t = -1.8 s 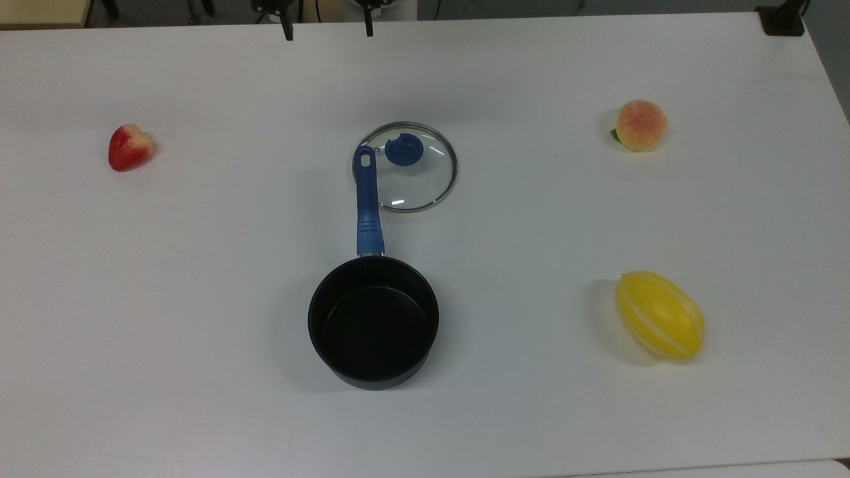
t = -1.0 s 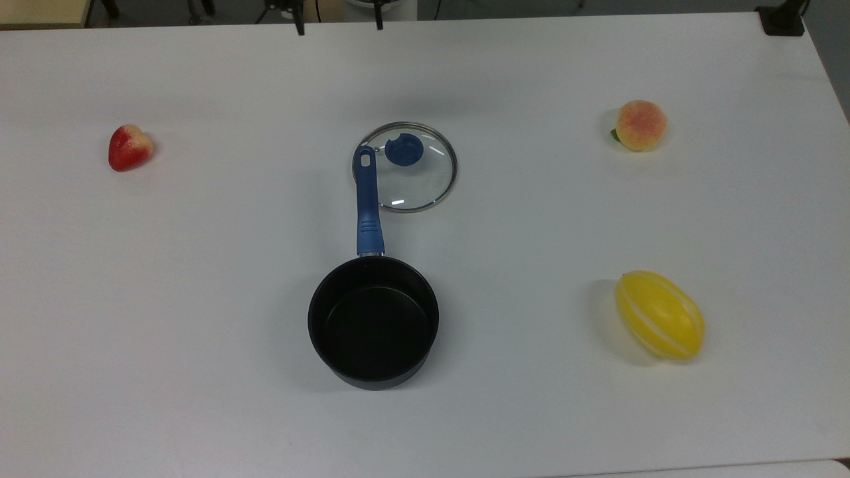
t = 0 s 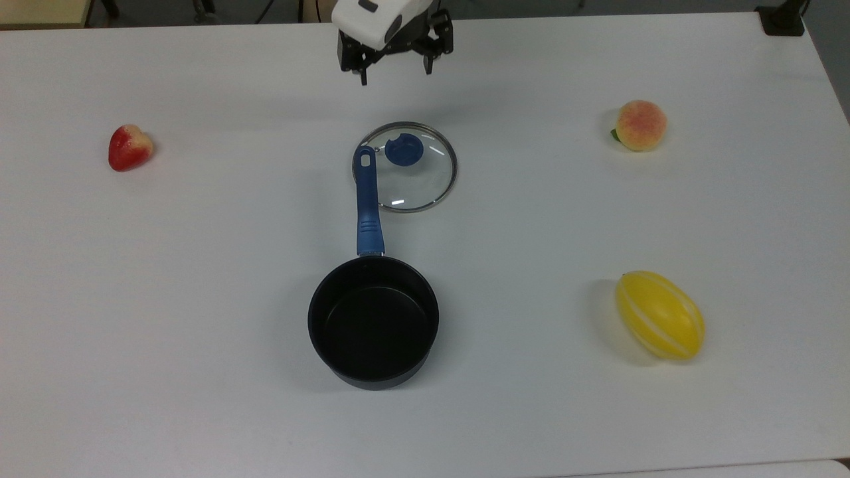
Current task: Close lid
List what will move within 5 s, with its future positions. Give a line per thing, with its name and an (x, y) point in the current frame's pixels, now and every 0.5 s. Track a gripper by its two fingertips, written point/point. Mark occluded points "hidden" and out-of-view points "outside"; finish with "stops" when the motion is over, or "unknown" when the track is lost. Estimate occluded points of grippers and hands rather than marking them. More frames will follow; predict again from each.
glass lid with blue knob: (405, 166) (405, 166) (405, 166) (405, 166) (406, 166) (411, 165) (424, 157) (443, 138) (445, 126) (415, 160) (396, 229)
black two-finger gripper: (364, 85)/(429, 74) (377, 121)/(437, 111) (382, 145)/(436, 136) (382, 158)/(433, 150) (384, 162)/(430, 154) (390, 163)/(431, 155) (404, 153)/(444, 145) (421, 132)/(466, 124) (418, 115)/(471, 112) (382, 146)/(440, 148) (362, 214)/(419, 218)

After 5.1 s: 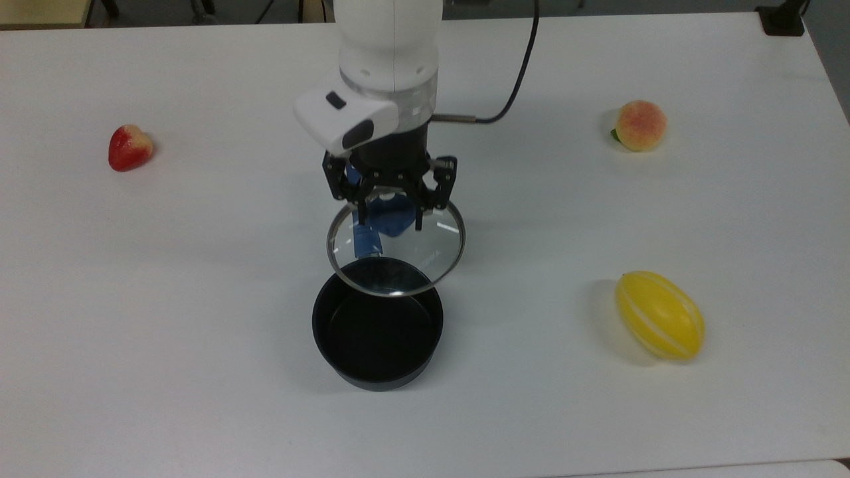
glass lid with blue knob: (396, 240) (387, 282) (381, 303) stops
black two-finger gripper: (361, 224)/(418, 228) (353, 266)/(409, 272) (347, 283)/(402, 294) (350, 287)/(404, 297) (345, 284)/(399, 296) (344, 284)/(399, 296) (348, 284)/(403, 296) (351, 285)/(404, 297) (353, 285)/(406, 298) (344, 285)/(408, 300) (338, 284)/(411, 301)

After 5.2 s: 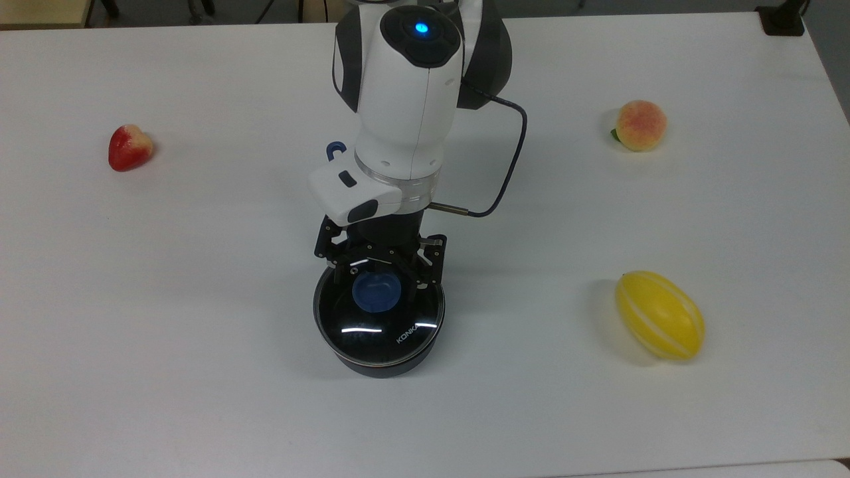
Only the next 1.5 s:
black two-finger gripper: (336, 283)/(412, 300) (323, 213)/(404, 235) (331, 66)/(409, 89) (319, 21)/(399, 32)

